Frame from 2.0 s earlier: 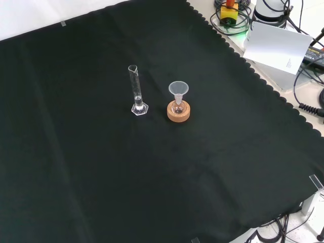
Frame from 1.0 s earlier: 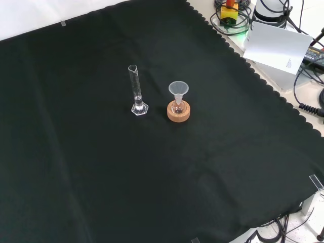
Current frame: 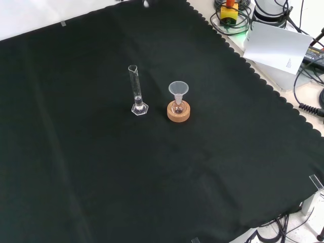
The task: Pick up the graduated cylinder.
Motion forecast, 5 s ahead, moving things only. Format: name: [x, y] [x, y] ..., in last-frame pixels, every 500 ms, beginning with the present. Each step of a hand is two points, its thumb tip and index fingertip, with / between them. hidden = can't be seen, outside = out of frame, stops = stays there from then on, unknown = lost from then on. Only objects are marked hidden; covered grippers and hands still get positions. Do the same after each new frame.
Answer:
five-fingered robot hand: [146, 6]/[117, 0] [142, 29]/[111, 24] [138, 27]/[106, 20] [135, 20]/[101, 11] [144, 56]/[112, 54] [145, 65]/[115, 64] [145, 72]/[115, 73] [147, 79]/[116, 80] [150, 83]/[119, 85] [151, 87]/[121, 89] [151, 90]/[124, 92]

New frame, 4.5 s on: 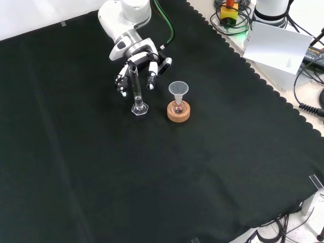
glass graduated cylinder: [137, 92] [137, 92] [137, 92] [137, 92] [137, 92] [137, 92] [137, 92] [137, 90] [138, 87] [138, 84] [139, 81]
five-fingered robot hand: [151, 87]/[121, 89] [151, 90]/[124, 92] [150, 90]/[126, 92] [150, 92]/[126, 94] [147, 92]/[126, 93] [145, 93]/[128, 94] [144, 92]/[128, 93] [142, 91]/[130, 92] [143, 90]/[133, 89] [144, 88]/[133, 87] [145, 86]/[132, 85]

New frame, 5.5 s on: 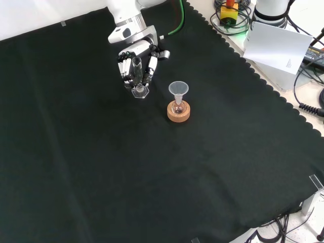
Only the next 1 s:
glass graduated cylinder: [139, 78] [140, 73] [143, 60]
five-fingered robot hand: [145, 85]/[132, 84] [146, 79]/[133, 78] [149, 66]/[136, 65]

